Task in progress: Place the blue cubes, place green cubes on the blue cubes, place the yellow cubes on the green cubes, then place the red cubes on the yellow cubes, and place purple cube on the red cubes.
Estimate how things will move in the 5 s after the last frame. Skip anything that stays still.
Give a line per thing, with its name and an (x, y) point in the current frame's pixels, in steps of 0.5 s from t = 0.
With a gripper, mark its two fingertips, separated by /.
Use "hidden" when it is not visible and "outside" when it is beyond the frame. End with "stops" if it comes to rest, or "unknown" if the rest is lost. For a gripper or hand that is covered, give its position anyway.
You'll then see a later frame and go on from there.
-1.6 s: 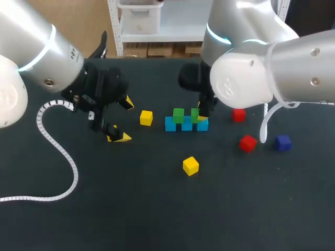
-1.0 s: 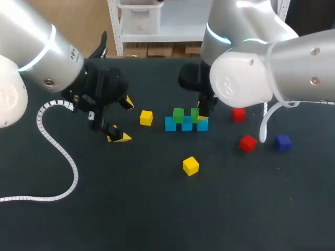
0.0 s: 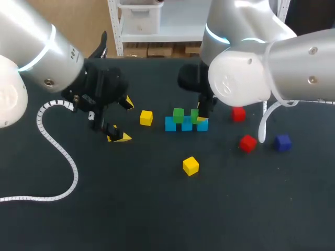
robot's left gripper: (130, 107)/(127, 137) (130, 107)/(127, 137) (130, 107)/(128, 137) (130, 108)/(128, 137) (130, 108)/(128, 137) (130, 107)/(127, 137) (139, 105)/(137, 135) (162, 88)/(158, 115) (163, 85)/(158, 111) (150, 103)/(144, 129) (145, 99)/(138, 123)
robot's right gripper: (201, 120)/(201, 111) (201, 126)/(201, 105) (203, 121)/(203, 99) (239, 115)/(237, 91) (263, 128)/(262, 103) (278, 130)/(276, 106) stops

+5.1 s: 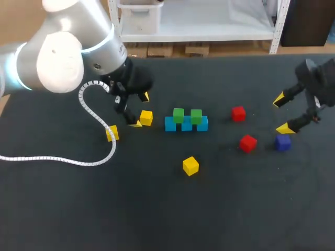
yellow cube: (146, 118) (146, 118) (146, 117) (150, 111) (164, 95) (182, 97) (185, 101) (188, 105) (189, 107) stops
robot's left gripper: (146, 100)/(139, 124) (147, 103)/(140, 125) (148, 111)/(145, 121) (150, 104)/(149, 111) (162, 88)/(162, 96) (184, 89)/(184, 97) (192, 97)/(192, 105) (191, 99)/(190, 107) (189, 101)/(188, 109) stops

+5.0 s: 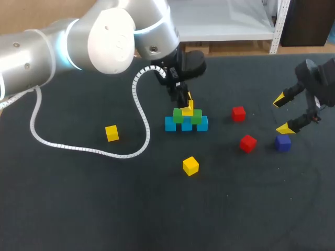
yellow cube: (112, 133) (112, 133) (112, 133) (112, 133) (112, 133) (112, 133) (112, 133) (112, 133) (114, 133) (116, 132) (125, 127)
robot's left gripper: (188, 101)/(188, 109) (188, 102)/(188, 110) (188, 101)/(187, 112) (179, 84)/(178, 108) (141, 103)/(145, 127) (112, 122)/(117, 146) (100, 127)/(104, 152) (99, 121)/(101, 146) (106, 120)/(108, 144) (109, 129)/(109, 140) (122, 124)/(123, 132)

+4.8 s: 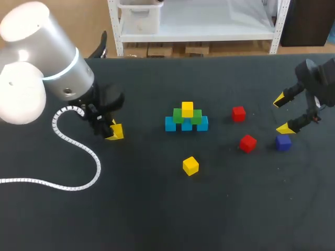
yellow cube: (117, 132) (137, 119) (158, 106) (165, 105) (170, 106) (173, 106) (174, 106) (174, 108) stops
robot's left gripper: (114, 128)/(114, 136) (141, 110)/(141, 119) (155, 101)/(155, 110) (164, 101)/(163, 109) (168, 102)/(167, 110) (171, 102)/(170, 110) (171, 103)/(171, 110) (172, 104)/(171, 112) (173, 105)/(172, 112) stops

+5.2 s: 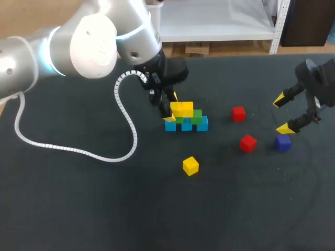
robot's left gripper: (174, 102)/(172, 118) (170, 89)/(168, 113) (139, 99)/(140, 124) (121, 104)/(122, 131) (116, 102)/(116, 131) stops
robot's right gripper: (279, 130)/(276, 106) (279, 130)/(276, 106) (279, 130)/(276, 106) (279, 130)/(276, 106) (279, 130)/(276, 106) (261, 142)/(246, 114) (222, 160)/(201, 134) (205, 168)/(185, 143) (205, 176)/(186, 151) (202, 174)/(186, 152) (196, 171)/(188, 160)

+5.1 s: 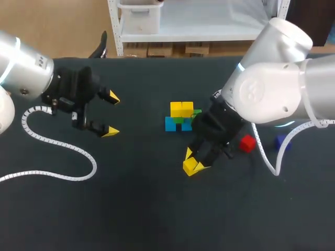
yellow cube: (191, 166) (202, 150) (213, 133) (218, 118) (212, 106) (205, 106) (202, 106) (200, 106) (199, 107) stops
robot's right gripper: (195, 170)/(188, 161) (195, 161)/(190, 152) (217, 141)/(216, 132) (223, 120)/(223, 110) (215, 110)/(214, 101) (206, 109)/(206, 101) (205, 110)/(205, 102) (202, 110)/(202, 101) (202, 111)/(201, 102) stops

